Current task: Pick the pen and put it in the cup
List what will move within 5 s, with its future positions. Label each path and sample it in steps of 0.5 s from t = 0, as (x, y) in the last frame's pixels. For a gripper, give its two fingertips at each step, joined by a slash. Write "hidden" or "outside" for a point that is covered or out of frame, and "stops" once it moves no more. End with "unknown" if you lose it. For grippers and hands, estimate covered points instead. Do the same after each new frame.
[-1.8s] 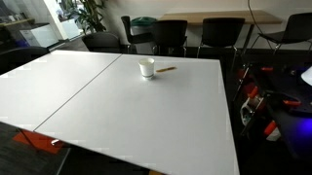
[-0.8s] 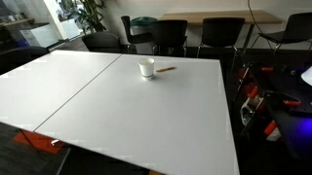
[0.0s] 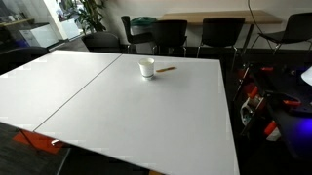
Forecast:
gripper: outside outside outside/(213, 3) (199, 3)/(211, 6) (190, 19)/(200, 24) (184, 33)/(194, 37) (179, 43)/(188, 49) (176, 52)/(184, 57) (173, 57)/(180, 63) (170, 59)/(176, 65) (167, 61)/(173, 68)

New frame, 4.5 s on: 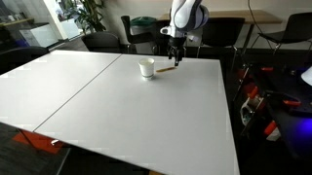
orange pen: (166, 70) (166, 70) (166, 70) (166, 69) (166, 69) (165, 66) (164, 60) (163, 55) (159, 53) (155, 52) (150, 51)
gripper: (170, 59)/(176, 65) (167, 61)/(173, 68) (165, 62)/(170, 69) (164, 64)/(168, 71) (164, 68)/(166, 70) (165, 68)/(166, 69) (164, 66)/(165, 67) (162, 55)/(163, 56) (158, 50)/(159, 51) (153, 49)/(154, 50) (150, 50)/(151, 51)

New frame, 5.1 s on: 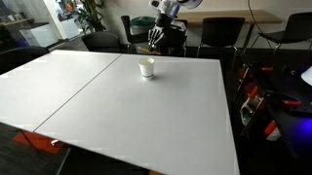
orange pen: (150, 51) (146, 54) (140, 51) (141, 53) (142, 56) (143, 57) (142, 55) (144, 53) (144, 54) (139, 53) (137, 56)
gripper: (150, 51)/(151, 52) (147, 54)/(148, 55) (141, 50)/(142, 51) (137, 50)/(138, 50) (140, 55)/(141, 55) (142, 58)/(144, 58) (142, 56)/(144, 57) (145, 54)/(146, 54) (144, 56)/(146, 56) (138, 54)/(140, 54) (137, 57)/(138, 57)

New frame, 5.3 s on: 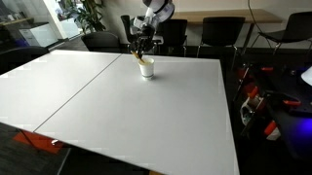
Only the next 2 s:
orange pen: (138, 57) (145, 68) stops
gripper: (138, 58)/(139, 59) (137, 58)/(143, 58) (135, 52)/(147, 52) (131, 40)/(143, 40) (132, 38)/(140, 40)

